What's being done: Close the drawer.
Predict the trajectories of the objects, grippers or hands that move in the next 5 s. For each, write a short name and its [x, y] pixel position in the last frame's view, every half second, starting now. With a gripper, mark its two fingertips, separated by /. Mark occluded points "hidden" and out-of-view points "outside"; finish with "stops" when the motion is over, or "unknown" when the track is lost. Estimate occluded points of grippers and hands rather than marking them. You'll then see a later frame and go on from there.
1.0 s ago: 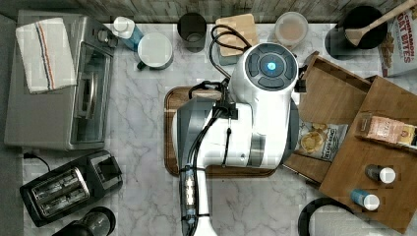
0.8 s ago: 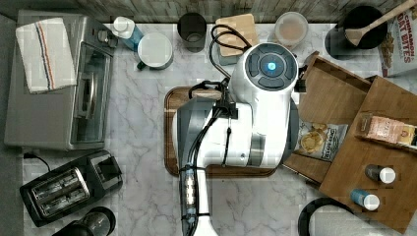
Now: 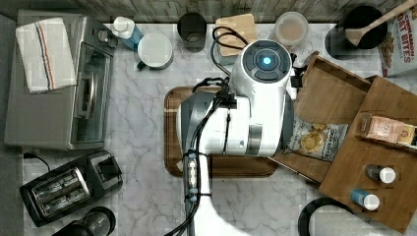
wooden drawer: [319, 120] [319, 120] [319, 120] [319, 120] [319, 120] [319, 120] [325, 123] [340, 131] [358, 140] [367, 144] [371, 147]
bag of potato chips: [315, 138] [315, 138] [315, 138] [315, 138] [315, 138] [315, 138] [319, 140] [332, 147] [343, 153] hidden hidden
gripper: [245, 104]/[240, 100] [251, 86]/[247, 82] [255, 81]/[251, 78] [258, 81]/[253, 78] [260, 81]/[255, 79] [259, 85]/[254, 83] [268, 84]/[263, 82] [292, 96]/[287, 94] [314, 110]/[309, 108] [325, 121]/[320, 119] [328, 123]/[323, 120]

